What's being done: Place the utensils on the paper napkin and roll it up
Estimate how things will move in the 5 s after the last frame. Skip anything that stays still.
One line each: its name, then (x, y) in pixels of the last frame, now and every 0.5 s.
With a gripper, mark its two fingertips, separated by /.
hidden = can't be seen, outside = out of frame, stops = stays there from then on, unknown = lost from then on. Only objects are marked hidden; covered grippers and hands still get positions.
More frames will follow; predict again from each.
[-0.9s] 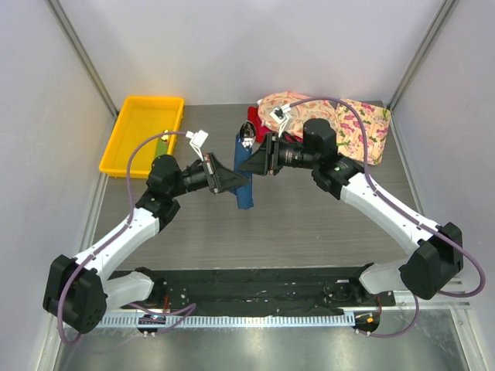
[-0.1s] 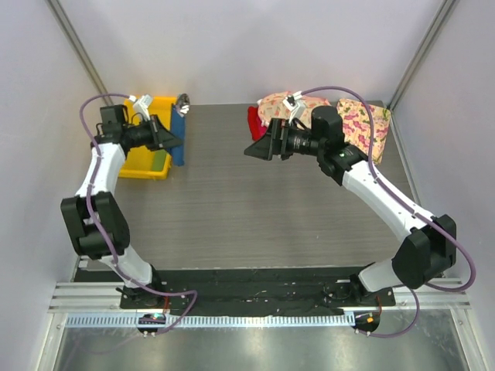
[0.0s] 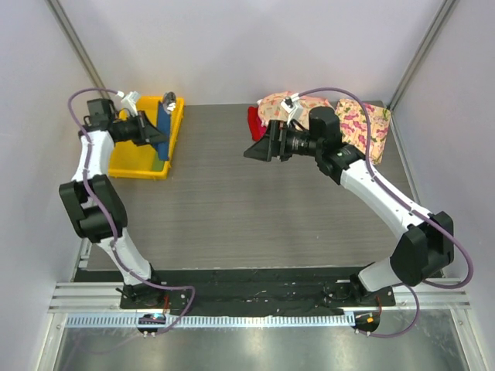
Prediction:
blue napkin roll with utensils: (164, 128) (158, 137) (153, 145) (151, 147) (150, 149) stops
robot's left gripper: (166, 137)/(167, 137) (149, 149)/(150, 149) (154, 154)/(155, 153) (153, 153)/(154, 152) (150, 157)/(155, 153) (143, 157)/(151, 153) (140, 157)/(147, 154) (147, 158)/(151, 156) (139, 158)/(154, 151) (117, 127)/(141, 121) (171, 141)/(198, 144)
robot's right gripper: (245, 154)/(259, 152) (243, 157)/(257, 156) (242, 158)/(256, 158) (242, 158)/(255, 159) (241, 158)/(254, 159) (241, 158)/(254, 159) (241, 158)/(253, 159) (241, 158)/(253, 159) (241, 158)/(253, 158) (257, 148)/(272, 148) (298, 161)/(322, 162)

